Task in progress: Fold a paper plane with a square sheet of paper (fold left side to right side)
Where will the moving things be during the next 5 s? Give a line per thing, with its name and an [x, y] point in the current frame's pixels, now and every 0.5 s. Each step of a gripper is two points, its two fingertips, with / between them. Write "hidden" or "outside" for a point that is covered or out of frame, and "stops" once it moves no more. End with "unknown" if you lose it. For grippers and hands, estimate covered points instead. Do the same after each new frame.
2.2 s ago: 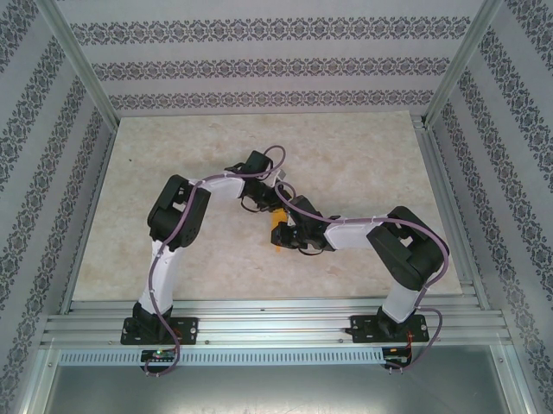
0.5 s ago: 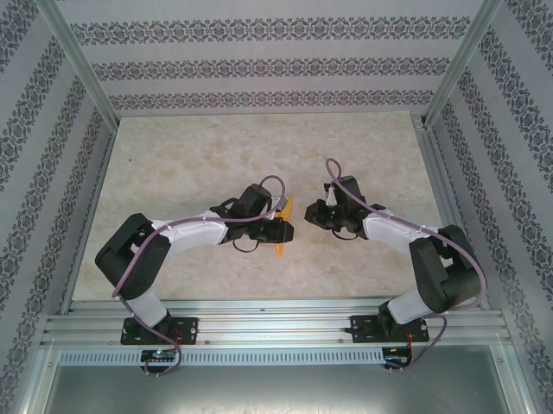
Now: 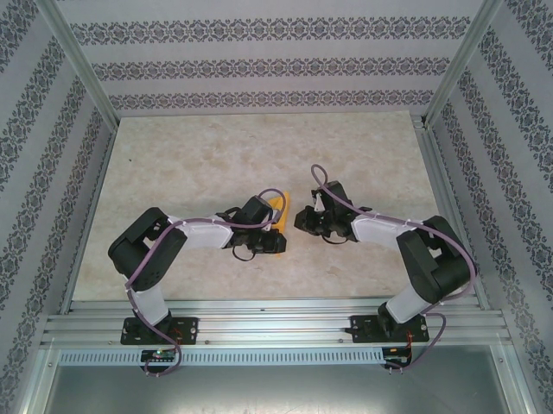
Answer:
orange paper plane: [278, 217] [278, 217] [278, 218] [277, 220] [278, 218] [281, 213] [282, 211] [282, 211] [283, 211] [287, 212] [292, 212]
robot's left gripper: [280, 250]/[285, 249] [280, 250]/[285, 250] [280, 250]/[284, 250] [280, 250]/[284, 250] [279, 253]/[284, 253] [273, 265]/[278, 265] [232, 221]/[246, 218] [203, 213]/[221, 207] [201, 217]/[220, 211] stops
robot's right gripper: [295, 224]/[297, 225] [281, 221]/[283, 222] [279, 219]/[281, 220] [284, 203]/[286, 203] [284, 199]/[286, 200] [286, 194]/[290, 195] [287, 176]/[299, 176] [263, 213]/[274, 209] [270, 220]/[282, 216] [276, 221]/[285, 217] [282, 226]/[287, 224]

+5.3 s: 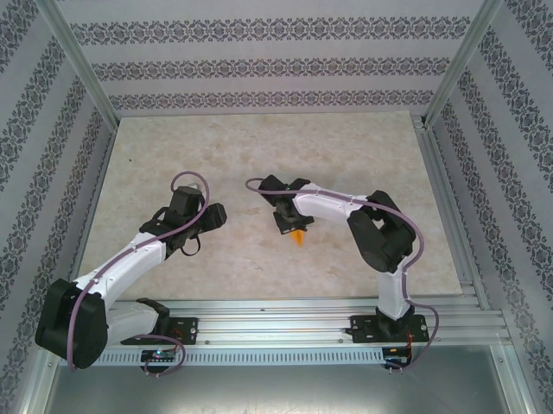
orange paper plane: [295, 212] [318, 209] [320, 201] [322, 172] [319, 164] stops
robot's left gripper: [201, 219]/[221, 213] [200, 220]/[222, 213] [200, 219]/[223, 212] [192, 213]/[220, 205] [187, 212]/[216, 203] [187, 213]/[216, 205] [185, 206]/[215, 198] [158, 199]/[190, 189] [137, 213]/[170, 203] [155, 203]/[186, 201] [163, 187]/[193, 188]
robot's right gripper: [294, 225]/[295, 225] [322, 219]/[324, 219] [321, 223]/[325, 222] [326, 185]/[327, 185] [317, 173]/[323, 173] [316, 173]/[323, 172] [317, 161]/[329, 160] [352, 178]/[374, 179] [371, 199]/[400, 206] [368, 178]/[397, 182] [369, 180]/[399, 184]

